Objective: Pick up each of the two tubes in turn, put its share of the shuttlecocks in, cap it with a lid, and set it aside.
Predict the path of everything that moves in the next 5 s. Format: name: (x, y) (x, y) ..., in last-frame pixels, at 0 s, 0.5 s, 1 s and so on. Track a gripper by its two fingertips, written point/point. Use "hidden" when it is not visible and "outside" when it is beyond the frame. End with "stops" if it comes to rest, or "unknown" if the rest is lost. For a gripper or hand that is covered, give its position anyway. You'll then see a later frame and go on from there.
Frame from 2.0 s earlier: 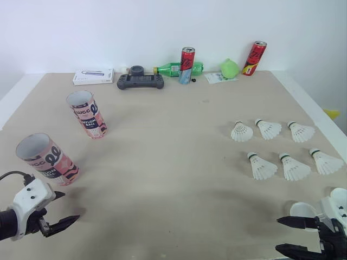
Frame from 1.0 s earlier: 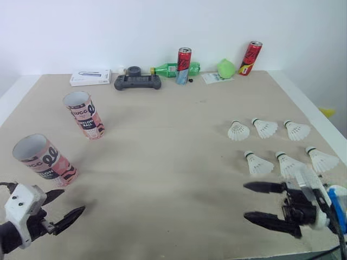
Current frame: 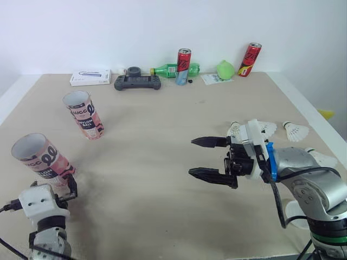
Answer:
pink shuttlecock tube: (43, 160) (41, 155) (61, 152) (98, 150) (134, 147) (144, 146) (147, 145) stops
pink shuttlecock tube: (83, 115) (82, 116) (81, 116) (78, 117) (76, 118) (80, 117) (85, 116) stops
white shuttlecock: hidden hidden hidden hidden (252, 164) (248, 163) (242, 162) (191, 134) (162, 136) hidden hidden
white shuttlecock: hidden hidden hidden hidden (285, 164) (287, 164) (291, 164) hidden (293, 165) stops
left gripper: (37, 181)/(70, 174) (38, 164)/(69, 157) (59, 155)/(83, 153) (94, 150)/(108, 158) (129, 146)/(133, 163) (138, 144)/(141, 163) (141, 144)/(145, 162) stops
right gripper: (191, 141)/(188, 171) (189, 142)/(186, 172) (203, 148)/(195, 172) (230, 157)/(212, 173) (256, 167)/(230, 174) (251, 165)/(231, 169) (239, 161)/(229, 162) (189, 138)/(185, 143) (174, 134)/(169, 148) (214, 130)/(197, 145) (226, 128)/(214, 136)

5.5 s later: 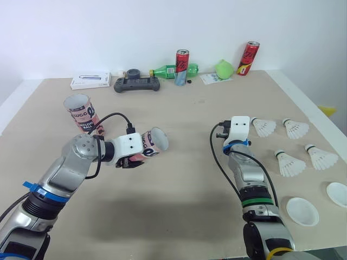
pink shuttlecock tube: (146, 146) (147, 145) (148, 145) (152, 145) (157, 145) (160, 146) (162, 146) (164, 145) (165, 144) (166, 143) (168, 142)
pink shuttlecock tube: (85, 117) (85, 117) (87, 116) (92, 116) (98, 116) (102, 116) (104, 116) (105, 116) (107, 115) (109, 114) (111, 113)
white shuttlecock: (290, 164) hidden (293, 165) hidden (306, 171) (309, 173) (311, 174) (248, 139) (224, 138) (200, 136) (185, 135)
white shuttlecock: (263, 127) (263, 127) (266, 128) (272, 130) (279, 133) (282, 134) (285, 135) (284, 134) (287, 136) (291, 137) (293, 138)
white round lid: (303, 212) hidden hidden hidden (314, 222) hidden hidden (322, 226) hidden hidden (329, 231)
left gripper: (140, 144)/(144, 162) (141, 144)/(145, 162) (143, 144)/(146, 162) (146, 144)/(149, 162) (150, 144)/(154, 162) (153, 145)/(157, 163) (155, 145)/(159, 163) (156, 143)/(160, 162) (158, 142)/(162, 161) (160, 142)/(164, 160) (161, 141)/(165, 160)
right gripper: (239, 127)/(230, 127) (199, 134)/(193, 136) (168, 139)/(165, 144) (216, 137)/(200, 156) (289, 162)/(259, 166) (309, 177)/(277, 177) (307, 173)/(297, 173) (239, 138)/(233, 140) (216, 140)/(211, 142) (194, 141)/(190, 144) (189, 123)/(188, 139)

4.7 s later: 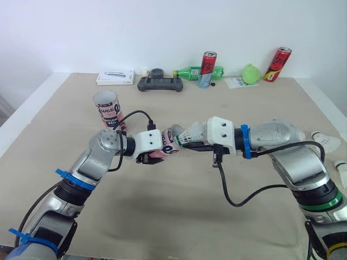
pink shuttlecock tube: (167, 143) (169, 142) (181, 142) (181, 141) (181, 141) (187, 137) (197, 130) (199, 133) (197, 141) stops
white shuttlecock: (191, 135) (181, 135) hidden (191, 134) hidden (197, 125) (201, 117) (201, 120) (199, 129) (200, 131) (200, 132)
white round lid: hidden (329, 231) hidden (328, 232) hidden (331, 235) (331, 234) (330, 231) (328, 227) (327, 227) (304, 209)
left gripper: (160, 141)/(164, 160) (161, 141)/(165, 160) (175, 140)/(179, 159) (174, 139)/(178, 158) (174, 139)/(179, 158) (179, 137)/(187, 155) (190, 133)/(206, 148) (192, 136)/(212, 148) (190, 143)/(209, 154) stops
right gripper: (185, 142)/(182, 145) (192, 110)/(192, 135) (182, 135)/(182, 139) (184, 131)/(186, 136) (182, 134)/(183, 138) (206, 128)/(206, 131) (259, 144)/(259, 154) (303, 174)/(306, 196) (320, 194)/(326, 223) (317, 207)/(320, 225) (298, 194)/(297, 198)

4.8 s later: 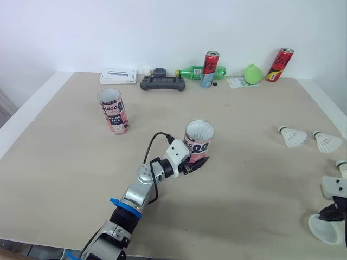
pink shuttlecock tube: (113, 112) (111, 111) (109, 111) (108, 111) (107, 111) (107, 111) (107, 112) (107, 112) (107, 113) (106, 113) (104, 113)
white shuttlecock: (293, 136) (291, 135) (288, 134) (287, 134) (287, 133) (286, 133) (286, 134) (285, 135) (284, 136) (282, 135) (281, 134)
white round lid: (326, 229) (270, 180) (215, 131) (203, 123) (203, 126) (202, 128) (201, 130) (201, 131) (200, 133) (197, 132) (193, 131)
left gripper: (190, 145)/(210, 157) (191, 145)/(210, 156) (191, 144)/(210, 155) (191, 144)/(210, 155) (191, 145)/(209, 156) (190, 145)/(209, 157) (190, 146)/(209, 157) (190, 146)/(208, 158) (189, 147)/(208, 158) (186, 146)/(205, 160) (181, 145)/(202, 162)
right gripper: (319, 213)/(319, 218) (265, 164)/(265, 169) (211, 115)/(211, 119) (199, 106)/(201, 115) (197, 108)/(202, 121) (196, 110)/(202, 128) (195, 116)/(200, 131) (194, 123)/(197, 133) (193, 131)/(194, 135) (208, 131)/(203, 140) (227, 129)/(214, 146)

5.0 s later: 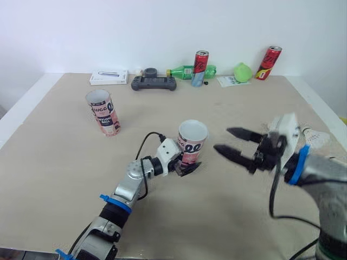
pink shuttlecock tube: (191, 144) (186, 143) (178, 140) (167, 134) (164, 131) hidden hidden hidden hidden hidden hidden
pink shuttlecock tube: (104, 113) (100, 112) (96, 112) (92, 113) (90, 113) (92, 113) (90, 115) (91, 116) (92, 116) (92, 116) (89, 116)
white shuttlecock: (281, 134) (279, 132) (277, 131) (273, 130) (271, 130) (274, 130) (270, 128) (270, 126) (270, 126) (271, 126) (265, 125)
white round lid: (193, 131) (187, 130) (179, 126) (167, 120) (164, 116) hidden hidden hidden hidden hidden hidden
left gripper: (181, 145)/(202, 162) (161, 142)/(176, 163) (138, 141)/(150, 162) (138, 142)/(150, 162) (150, 139)/(163, 161) (206, 130)/(219, 155) (235, 132)/(247, 161) (236, 136)/(248, 166) (235, 135)/(248, 165) (236, 137)/(248, 167) (189, 135)/(205, 154)
right gripper: (227, 129)/(214, 146) (207, 148)/(190, 163) (187, 148)/(170, 161) (175, 144)/(159, 155) (172, 142)/(157, 151) outside outside outside outside outside (289, 160)/(261, 168)

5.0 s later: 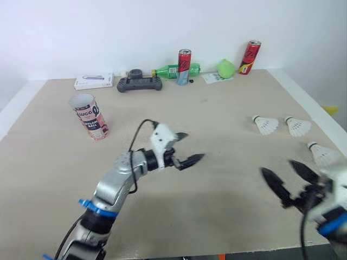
pink shuttlecock tube: (89, 116) (95, 113) (97, 111) (98, 109) (103, 108) (136, 115) (152, 133) (154, 137) (156, 136) (158, 135) (161, 135)
white shuttlecock: (265, 125) (273, 129) (277, 130) (277, 130) (277, 130) (272, 127) (268, 125) (267, 122) (236, 106) hidden hidden
left gripper: (189, 135)/(205, 154) (126, 134)/(145, 140) (90, 130)/(111, 128) (95, 121)/(115, 119) (99, 118)/(119, 117) (128, 118)/(139, 130) (142, 132)/(146, 148) (145, 135)/(146, 152) (146, 135)/(148, 152) (148, 135)/(151, 151) (150, 134)/(153, 151)
right gripper: (289, 160)/(261, 168) (228, 140)/(209, 157) (187, 127)/(174, 149) (184, 123)/(170, 146) (199, 122)/(181, 140) (259, 136)/(233, 140) (271, 128)/(247, 129) (266, 121)/(255, 122) (232, 109)/(226, 111) (227, 105)/(217, 112) (231, 102)/(214, 115)

